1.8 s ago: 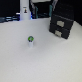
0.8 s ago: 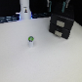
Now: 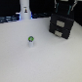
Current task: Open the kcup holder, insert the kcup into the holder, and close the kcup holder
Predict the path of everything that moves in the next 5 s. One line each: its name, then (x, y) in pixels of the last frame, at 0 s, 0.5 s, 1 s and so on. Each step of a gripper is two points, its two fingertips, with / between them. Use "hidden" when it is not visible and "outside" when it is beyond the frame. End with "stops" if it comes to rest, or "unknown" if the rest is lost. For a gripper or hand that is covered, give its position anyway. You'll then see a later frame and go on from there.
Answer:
black k-cup holder drawer with silver handle: (62, 22) (62, 22) (62, 22) (62, 22) (62, 22) (62, 22) (62, 23) (61, 24) (61, 26) (60, 27) (60, 29)
robot gripper with teal fingertips: (56, 13)/(68, 15) (58, 16)/(69, 20) (57, 20)/(67, 24) (56, 23)/(66, 27) (56, 24)/(65, 27) (57, 25)/(64, 28) (56, 26)/(64, 29) (55, 29)/(63, 32) (54, 32)/(63, 35) (53, 35)/(62, 39) (52, 38)/(61, 42)

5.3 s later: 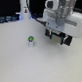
robot gripper with teal fingertips: (51, 39)/(61, 44) (49, 36)/(60, 43) (48, 33)/(59, 41) (45, 30)/(54, 40) (41, 29)/(46, 41) (36, 31)/(39, 43) (32, 36)/(34, 47) (31, 37)/(32, 48) (32, 34)/(35, 45) (32, 33)/(34, 44) (31, 37)/(31, 47)

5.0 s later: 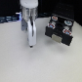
white k-cup with green lid: hidden hidden hidden (33, 39) (37, 31) (43, 25) (49, 20) (53, 18) (55, 17) (58, 15) (61, 15)
robot gripper with teal fingertips: (31, 37)/(31, 47) (31, 38)/(31, 48) (31, 39)/(31, 47) (32, 36)/(33, 41) (35, 27)/(38, 32) (41, 21)/(45, 25) (47, 15)/(52, 18) (50, 14)/(56, 16) (52, 13)/(58, 15) (55, 13)/(61, 14) (58, 12)/(64, 14)

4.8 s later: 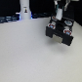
white k-cup with green lid: (59, 14) (63, 15) (61, 19) (61, 22) (61, 23) (61, 22) (61, 22) (61, 22) (61, 22) (61, 23) (61, 22)
robot gripper with teal fingertips: (57, 11)/(63, 13) (59, 13)/(66, 14) (59, 17)/(65, 19) (58, 19)/(64, 21) (58, 20)/(64, 22) (58, 20)/(65, 22) (58, 20)/(65, 22) (58, 20)/(65, 22) (58, 20)/(65, 22) (58, 20)/(65, 22) (57, 20)/(66, 23)

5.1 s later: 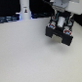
white k-cup with green lid: (61, 22) (61, 22) (61, 22) (61, 22) (61, 22) (61, 23) (60, 25) (60, 27) stops
robot gripper with teal fingertips: (56, 20)/(66, 23) (56, 18)/(66, 21) (56, 16)/(67, 19) (54, 14)/(65, 16) (51, 15)/(63, 17) (49, 16)/(61, 18) (49, 16)/(61, 18) (50, 16)/(63, 18) (50, 21)/(64, 22) (49, 28)/(63, 31) (49, 37)/(63, 40)

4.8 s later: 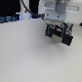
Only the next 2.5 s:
black k-cup holder drawer with silver handle: (60, 30) (60, 30) (60, 29) (61, 27) (61, 25) (62, 22)
robot gripper with teal fingertips: (48, 34)/(62, 38) (50, 42)/(64, 44) (52, 41)/(65, 42) (56, 38)/(67, 38) (59, 34)/(68, 33) (59, 29)/(68, 27)

